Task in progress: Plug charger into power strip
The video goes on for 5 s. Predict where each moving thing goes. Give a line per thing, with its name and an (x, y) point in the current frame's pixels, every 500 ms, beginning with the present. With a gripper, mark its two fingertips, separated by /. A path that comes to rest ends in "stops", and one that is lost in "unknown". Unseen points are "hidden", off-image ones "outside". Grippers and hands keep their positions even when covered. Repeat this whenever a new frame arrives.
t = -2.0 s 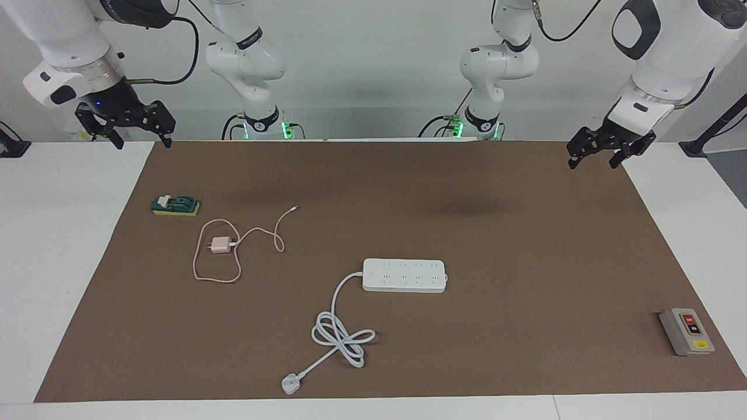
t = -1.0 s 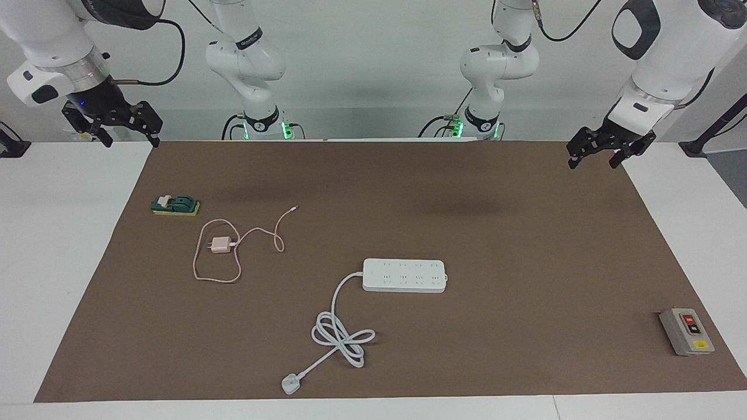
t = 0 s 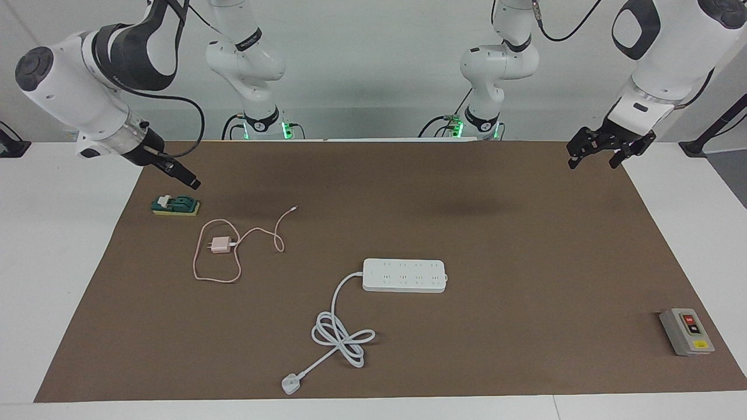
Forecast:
pink charger with cable: (221, 245) (221, 245) (221, 245) (221, 245) (221, 245) (221, 245) (221, 245) (221, 245) (220, 244) (223, 237) (256, 220)
robot's left gripper: (574, 165)/(611, 164) (574, 165)/(611, 164) (574, 165)/(611, 164) (576, 164)/(614, 163) (554, 156)/(584, 162) (507, 153)/(525, 170) (476, 170)/(480, 194) (447, 186)/(445, 209) (437, 195)/(432, 217) (430, 194)/(423, 215) (425, 196)/(419, 216)
robot's right gripper: (175, 172)/(197, 188) (194, 199)/(202, 222) (205, 219)/(205, 247) (214, 226)/(213, 254) (220, 229)/(221, 257) (220, 231)/(221, 258) (221, 233)/(221, 258) (221, 239)/(221, 256) (221, 240)/(221, 254) (218, 234)/(217, 248) (252, 217)/(253, 232)

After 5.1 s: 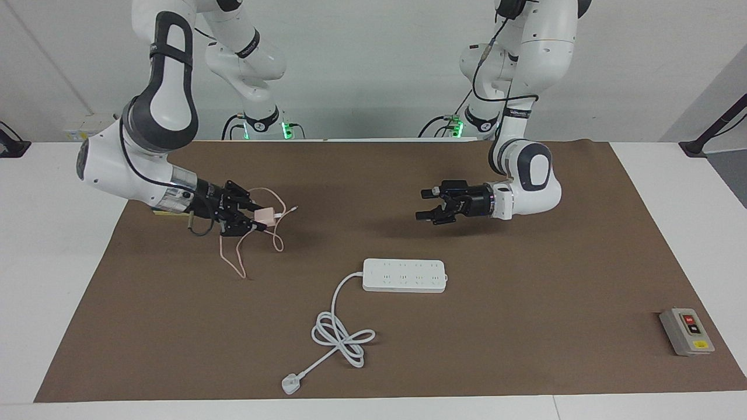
pink charger with cable: (264, 216) (328, 208) (370, 203) (393, 207) (405, 208) stops
robot's left gripper: (424, 196)/(419, 216) (424, 197)/(419, 217) (424, 197)/(419, 217) (420, 196)/(415, 216) (418, 197)/(414, 217) (417, 198)/(413, 218) (411, 199)/(407, 219) (407, 200)/(404, 220) (403, 206)/(401, 218) stops
robot's right gripper: (264, 213)/(265, 228) (325, 205)/(327, 220) (367, 200)/(371, 214) (390, 204)/(393, 218) (401, 205)/(404, 219) (399, 207)/(402, 221) (400, 207)/(402, 221) (400, 207)/(402, 221) (399, 207)/(402, 221) (400, 207)/(402, 221) (392, 201)/(395, 230)

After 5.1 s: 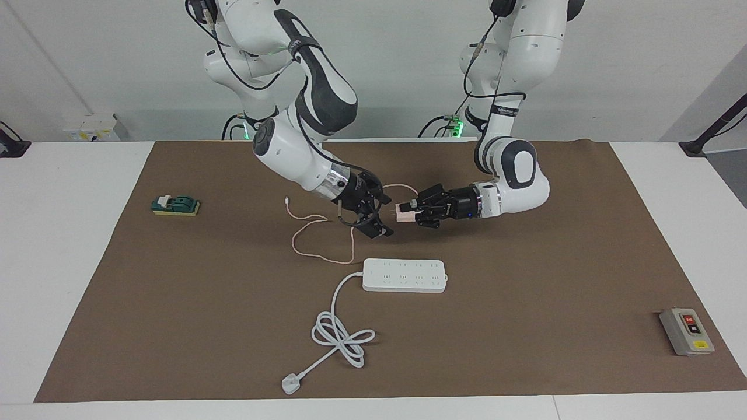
pink charger with cable: (406, 212) (420, 221) (437, 220) (468, 209) (493, 202) (505, 201) (496, 202) (498, 216) (547, 223) (558, 254) (499, 273)
robot's left gripper: (403, 210)/(403, 218) (418, 223)/(419, 231) (432, 218)/(434, 223) (464, 214)/(468, 214) (492, 202)/(498, 199) (501, 205)/(505, 199) (496, 207)/(497, 199) (490, 227)/(488, 218) (560, 229)/(556, 219) (573, 261)/(566, 251) (502, 286)/(495, 276)
robot's right gripper: (388, 204)/(390, 233) (364, 206)/(362, 237) (318, 202)/(315, 231) (265, 191)/(276, 212) (205, 186)/(237, 192) (169, 168)/(211, 168) (165, 148)/(208, 147) stops

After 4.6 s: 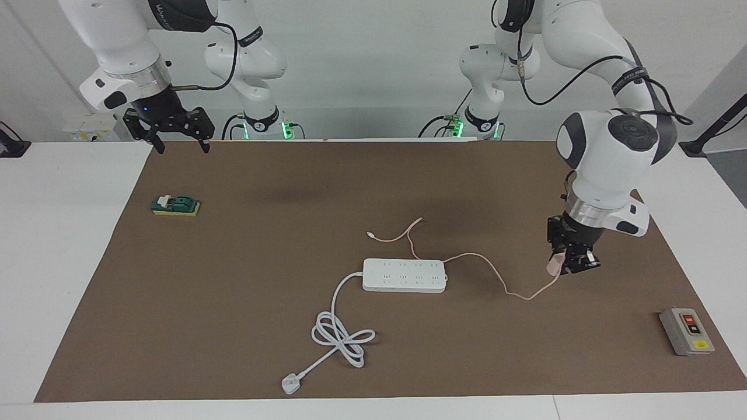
pink charger with cable: (557, 264) (481, 276) (434, 267) (430, 260) (439, 260) stops
robot's left gripper: (563, 270)/(556, 260) (485, 286)/(479, 276) (433, 273)/(430, 263) (430, 265)/(429, 255) (439, 265)/(438, 255) stops

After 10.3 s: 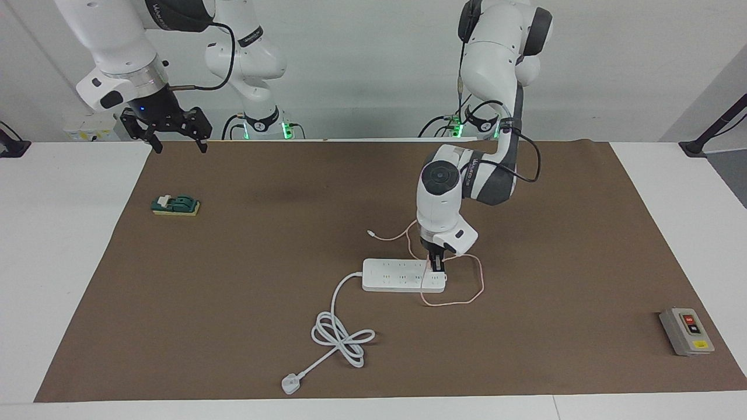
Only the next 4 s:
robot's left gripper: (435, 268)/(434, 259) (435, 269)/(434, 259) (435, 275)/(433, 251) (474, 250)/(473, 222) (546, 222)/(559, 199) (585, 182)/(609, 167) (578, 175)/(605, 160) (565, 165)/(599, 157) (559, 163)/(595, 160)

